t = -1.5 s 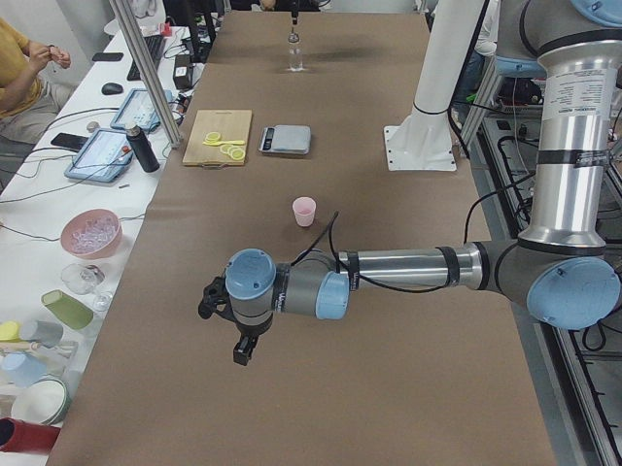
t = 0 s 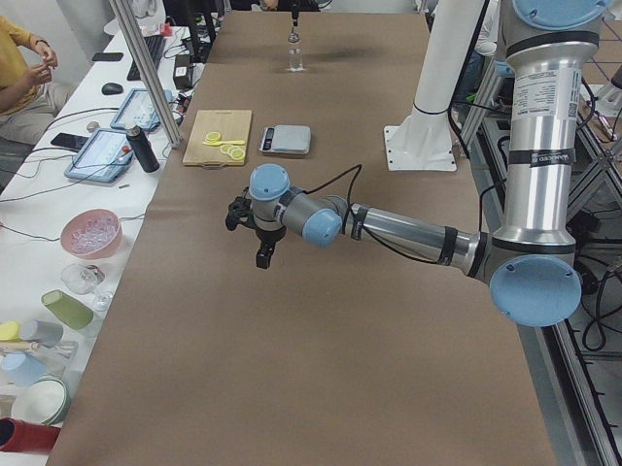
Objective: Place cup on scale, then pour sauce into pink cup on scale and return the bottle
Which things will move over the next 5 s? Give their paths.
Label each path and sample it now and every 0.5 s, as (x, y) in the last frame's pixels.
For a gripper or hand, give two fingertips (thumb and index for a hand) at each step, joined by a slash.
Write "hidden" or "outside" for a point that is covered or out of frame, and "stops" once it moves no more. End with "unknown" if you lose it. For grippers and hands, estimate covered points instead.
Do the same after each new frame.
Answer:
pink cup: hidden hidden (304, 211) (304, 211) (304, 211) (304, 211) (304, 210) (304, 209) (302, 188) (298, 155) (296, 138)
hand on the left: (48, 66)/(52, 72) (45, 59)/(49, 64) (43, 53)/(47, 56) (42, 65)/(46, 68) (41, 81)/(46, 85) (40, 97)/(45, 101) (30, 109)/(33, 114) (19, 120)/(22, 127) (20, 115)/(23, 122) (27, 101)/(33, 107) (47, 87)/(51, 93)
hand on the right: (47, 57)/(53, 66) (41, 47)/(47, 57) (35, 38)/(41, 47) (36, 45)/(42, 54) (39, 56)/(46, 64) (42, 66)/(49, 73) outside outside outside (47, 72)/(53, 80) (72, 58)/(80, 62)
robot's left gripper: (266, 264)/(277, 237) (287, 237)/(294, 213) (300, 220)/(303, 198) (304, 221)/(307, 202) (305, 222)/(307, 205) (303, 221)/(305, 207) (301, 220)/(303, 208) (303, 216)/(303, 214) (299, 201)/(299, 200) (296, 162)/(296, 161) (299, 134)/(299, 134)

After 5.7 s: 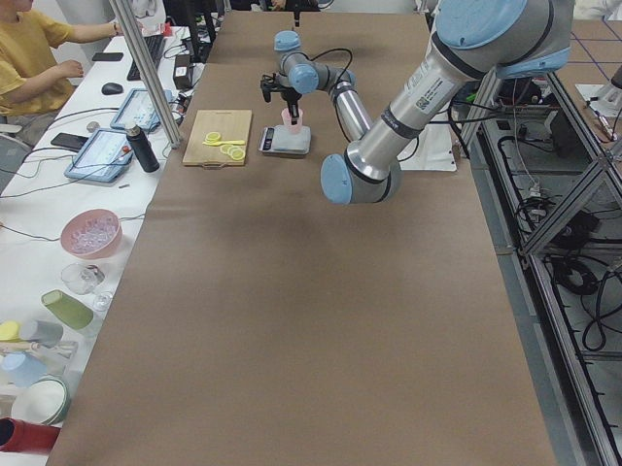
hand on the left: (81, 68)/(84, 74) (83, 66)/(87, 72) (86, 63)/(90, 70) (88, 61)/(93, 68) (89, 61)/(94, 68) (107, 36)/(113, 36) (113, 27)/(118, 25) (116, 22)/(122, 21) (118, 25)/(124, 23) (119, 27)/(125, 26) (108, 41)/(114, 41)
hand on the right: (122, 30)/(131, 27) (127, 29)/(136, 27) (132, 29)/(141, 27) (136, 28)/(146, 26) (137, 28)/(148, 26) (137, 28)/(148, 26) outside outside outside (109, 22)/(117, 19) (99, 37)/(107, 35)
robot's left gripper: (294, 125)/(294, 125) (294, 125)/(294, 124) (298, 125)/(298, 125) (299, 125)/(299, 124) (299, 126)/(299, 125) (298, 127)/(298, 124) (293, 128)/(292, 113) (279, 138)/(282, 120) (263, 159)/(270, 140) (259, 174)/(270, 155) (262, 180)/(272, 160)
robot's right gripper: (297, 26)/(298, 17) (297, 26)/(298, 17) (298, 26)/(298, 18) (298, 26)/(298, 18) (298, 26)/(298, 18) (298, 26)/(298, 18) (297, 26)/(297, 18) (297, 26)/(296, 18) (303, 25)/(299, 18) (313, 19)/(309, 12) (318, 16)/(315, 8)

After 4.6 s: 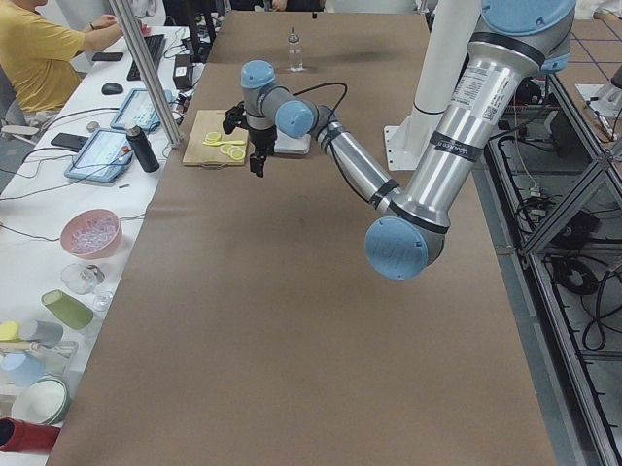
hand on the left: (120, 28)/(125, 26) (103, 46)/(110, 46) (87, 64)/(94, 66) (71, 83)/(78, 86) (71, 83)/(78, 86) (72, 84)/(79, 85) (72, 84)/(80, 84) (70, 93)/(77, 93) (69, 95)/(75, 95) stops
hand on the right: (109, 22)/(117, 19) (96, 42)/(104, 41) (82, 62)/(91, 63) (69, 83)/(78, 84) (67, 82)/(77, 83) (66, 81)/(76, 83) (64, 80)/(75, 82) (66, 82)/(76, 84) (63, 86)/(72, 90) stops
robot's left gripper: (260, 177)/(271, 157) (262, 182)/(273, 162) (261, 199)/(274, 179) (259, 209)/(273, 189) stops
robot's right gripper: (315, 18)/(312, 11) (318, 16)/(315, 9) (317, 21)/(314, 13) (317, 30)/(314, 22) (315, 37)/(312, 28) (312, 42)/(309, 33) (308, 45)/(305, 35) (307, 48)/(304, 39) stops

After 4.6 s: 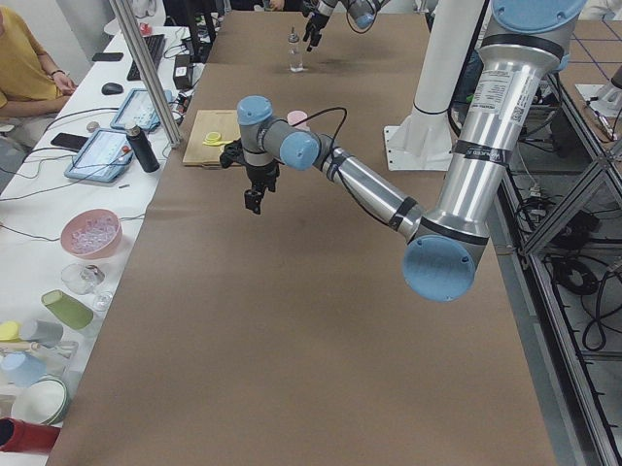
hand on the right: (62, 88)/(71, 93) (63, 89)/(71, 94) (63, 89)/(71, 95) (63, 90)/(71, 95) (64, 91)/(71, 96) (65, 92)/(72, 97) (64, 94)/(71, 99) (60, 96)/(66, 101) (56, 98)/(62, 103) (53, 99)/(57, 105) (50, 100)/(53, 107)
robot's right gripper: (308, 50)/(304, 41) (307, 51)/(303, 41) (306, 53)/(303, 43) (304, 54)/(301, 45) (303, 56)/(301, 46) (300, 57)/(298, 47) (298, 59)/(296, 49) stops

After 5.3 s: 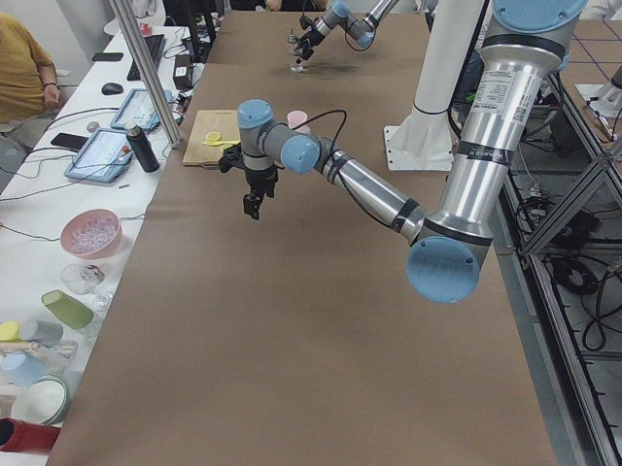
hand on the right: (48, 101)/(51, 108) (51, 101)/(55, 107) (54, 101)/(58, 107) (55, 100)/(59, 106) (55, 99)/(60, 105) (56, 99)/(61, 104) (56, 98)/(61, 104) (56, 98)/(61, 103) (56, 97)/(62, 102) (54, 91)/(60, 96) (43, 69)/(47, 73)

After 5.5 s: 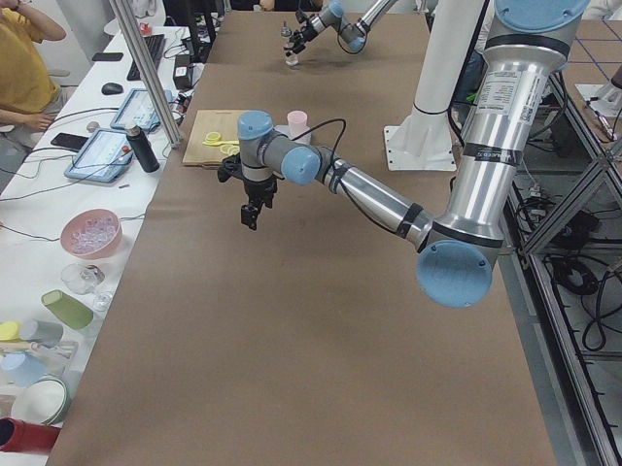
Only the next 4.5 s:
clear glass sauce bottle: (290, 48) (286, 41) (283, 35) (282, 35) (283, 40) (285, 45) (287, 50) (290, 55) (294, 58) (298, 61)
hand on the right: (8, 3)/(2, 2) outside outside outside outside (37, 56)/(39, 64) (50, 69)/(53, 77) (63, 83)/(66, 90) (68, 88)/(71, 94) (68, 88)/(71, 94)
robot's left gripper: (253, 229)/(268, 209) (253, 229)/(268, 209) (253, 229)/(268, 209) (253, 229)/(268, 209) (253, 229)/(268, 209) (255, 233)/(270, 213) (255, 234)/(270, 214) (254, 238)/(269, 217) (254, 243)/(269, 222) (256, 247)/(270, 226)
robot's right gripper: (286, 54)/(284, 48) (283, 52)/(281, 45) (279, 44)/(278, 35) (279, 38)/(276, 28) (280, 44)/(277, 33) (281, 54)/(279, 43) (282, 62)/(280, 50) (286, 67)/(284, 54) (291, 69)/(288, 56) (294, 73)/(292, 59)

